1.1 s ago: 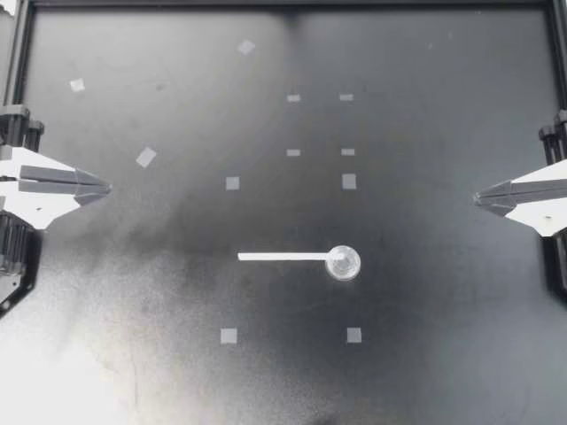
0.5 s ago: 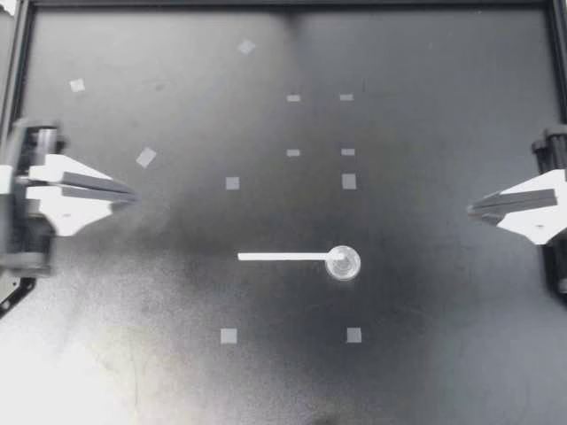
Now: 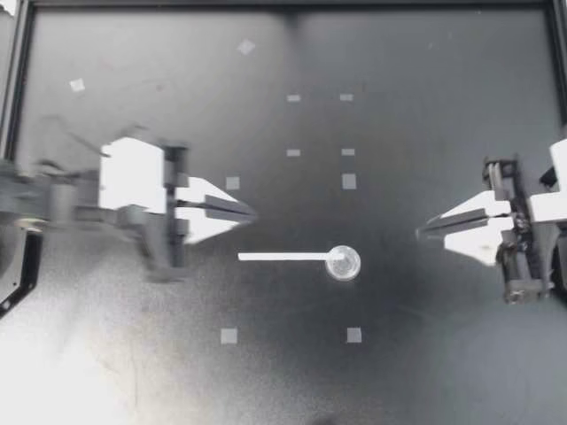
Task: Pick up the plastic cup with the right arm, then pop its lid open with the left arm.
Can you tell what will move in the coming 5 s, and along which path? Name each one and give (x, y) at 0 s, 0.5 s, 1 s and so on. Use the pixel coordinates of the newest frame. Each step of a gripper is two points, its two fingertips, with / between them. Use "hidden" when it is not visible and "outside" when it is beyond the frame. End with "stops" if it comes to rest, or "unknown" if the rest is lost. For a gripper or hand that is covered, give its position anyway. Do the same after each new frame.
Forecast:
left gripper: (257, 213)/(257, 218) (313, 236)/(312, 241) (324, 255)/(323, 259) (325, 257)/(324, 261) (329, 260)/(328, 264) (330, 261)/(330, 265) (334, 261)/(333, 265) (335, 262)/(334, 266) (330, 263)/(329, 267) (322, 262)/(320, 266) (315, 260)/(313, 264)
right gripper: (416, 231)/(417, 236) (415, 246)/(420, 278) (376, 259)/(375, 287) (363, 252)/(360, 282) (361, 254)/(357, 283) (356, 253)/(351, 285) (354, 251)/(348, 285) (351, 250)/(344, 285) (346, 252)/(340, 285) (341, 257)/(336, 285) (338, 261)/(333, 285)

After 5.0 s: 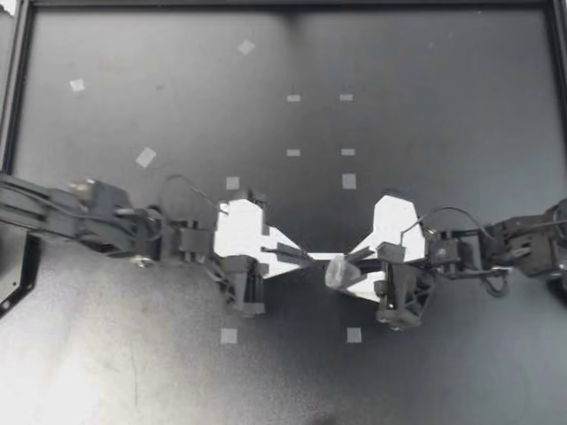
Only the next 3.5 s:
clear plastic cup: (343, 273) (347, 254) (347, 243) (342, 249) (346, 255) (349, 261) (346, 265) (343, 267)
clear round plastic lid: (336, 272) (343, 255) (345, 244) (367, 269) (438, 326) (509, 383) (538, 406) (538, 406)
left gripper: (315, 260)/(313, 264) (305, 242)/(304, 244) (313, 238)/(315, 238) (317, 235)/(318, 242) (307, 229)/(308, 254) (298, 224)/(297, 266) (296, 222)/(294, 271) (297, 223)/(295, 271)
right gripper: (338, 261)/(333, 285) (344, 240)/(342, 274) (344, 228)/(344, 265) (337, 233)/(337, 269) (338, 240)/(335, 277) (340, 248)/(334, 284) (335, 253)/(329, 288) (333, 254)/(328, 290)

